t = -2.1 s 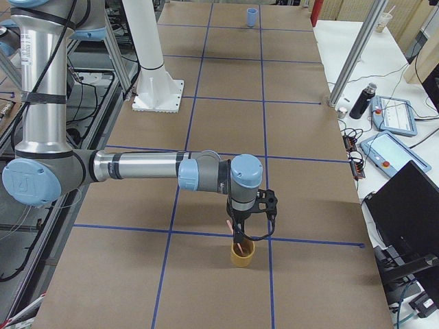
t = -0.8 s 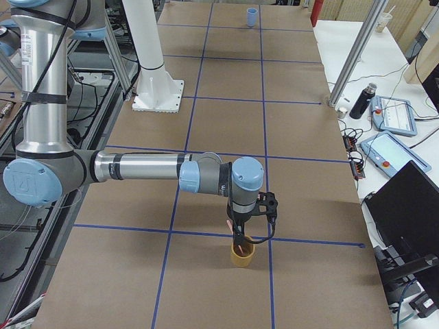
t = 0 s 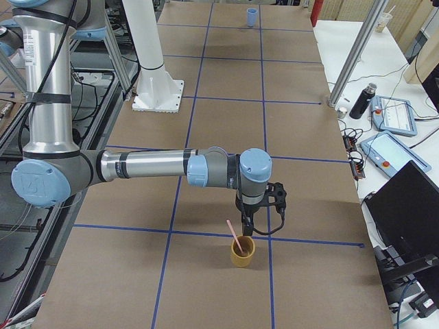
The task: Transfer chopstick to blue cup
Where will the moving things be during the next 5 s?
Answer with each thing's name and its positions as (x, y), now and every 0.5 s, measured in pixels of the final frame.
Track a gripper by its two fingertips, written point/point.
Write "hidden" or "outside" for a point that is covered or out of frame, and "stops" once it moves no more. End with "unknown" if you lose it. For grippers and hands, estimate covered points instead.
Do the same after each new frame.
blue cup: (252, 17) (252, 17) (252, 17) (252, 17) (252, 17) (253, 15) (254, 13) (258, 14) (266, 21) (273, 28) (269, 47)
robot's left gripper: outside/(248, 5) (253, 1)/(255, 6) (253, 6)/(255, 11) (249, 9)/(251, 15) (247, 13)/(248, 19) (246, 17)/(246, 21) (248, 18)/(248, 18) (254, 9)/(254, 10) (265, 4)/(265, 5) (272, 20)/(272, 20) (265, 45)/(265, 45)
robot's right gripper: (244, 208)/(246, 232) (246, 204)/(248, 229) (246, 203)/(248, 228) (246, 203)/(248, 227) (246, 203)/(248, 227) (246, 203)/(248, 227) (246, 202)/(248, 226) (246, 201)/(247, 225) (246, 199)/(247, 223) (244, 200)/(245, 224) (242, 199)/(244, 223)

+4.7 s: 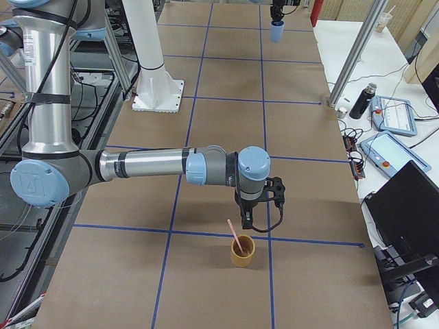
blue cup: (276, 32) (264, 58) (255, 79) (253, 88) (253, 92) stops
robot's left gripper: (271, 30)/(271, 31) (258, 57)/(258, 58) (251, 78)/(251, 79) (249, 86)/(249, 86) (249, 88)/(250, 90) (253, 72)/(258, 78) (256, 44)/(261, 51) (255, 36)/(261, 42) (259, 28)/(264, 34) (265, 16)/(269, 23) (269, 7)/(272, 13)
robot's right gripper: (243, 200)/(245, 224) (242, 198)/(244, 222) (243, 196)/(244, 220) (244, 195)/(245, 219) (244, 195)/(245, 219) (244, 195)/(247, 220) (242, 206)/(248, 231) (246, 201)/(242, 227) (242, 211)/(227, 232) (245, 215)/(223, 229) (248, 212)/(225, 222)

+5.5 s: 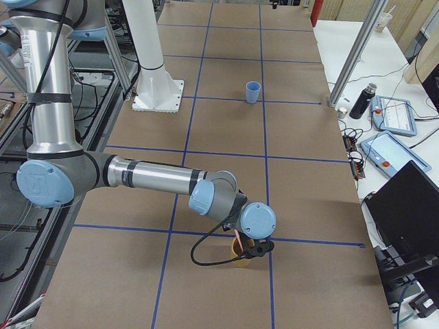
pink chopstick: (239, 239) (239, 239) (240, 239) (241, 239) (245, 240) (249, 240) (251, 209) (253, 164) (263, 99) (265, 62) (260, 56)
robot's left gripper: (269, 5)/(272, 11) (269, 5)/(272, 11) (269, 5)/(272, 11) (268, 5)/(271, 11) (268, 5)/(271, 11) (268, 6)/(271, 12) (268, 6)/(271, 12) (269, 4)/(272, 10) outside outside outside
robot's right gripper: (250, 215)/(231, 222) (243, 217)/(234, 221) (239, 220)/(233, 221) (238, 218)/(235, 219) (242, 214)/(240, 214) (245, 210)/(243, 211) (242, 188)/(239, 188) (247, 133)/(244, 134) (256, 72)/(254, 73) (252, 43)/(251, 44) (245, 42)/(245, 43)

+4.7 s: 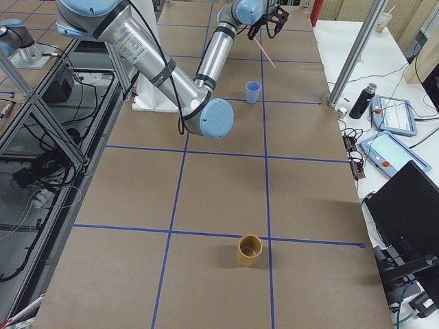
pink chopstick: (264, 52) (256, 59) (249, 67) (247, 73) (247, 78) (246, 83) stops
robot's left gripper: outside outside outside outside outside outside outside outside outside outside/(257, 1) outside/(257, 1)
robot's right gripper: (250, 39)/(250, 41) (241, 46)/(241, 47) (237, 54)/(236, 55) (238, 59)/(237, 61) (242, 68)/(241, 69) (245, 63)/(242, 69) (264, 77)/(259, 93) (271, 140)/(273, 157) (263, 179)/(265, 199) (260, 210)/(258, 233) (255, 214)/(254, 239)

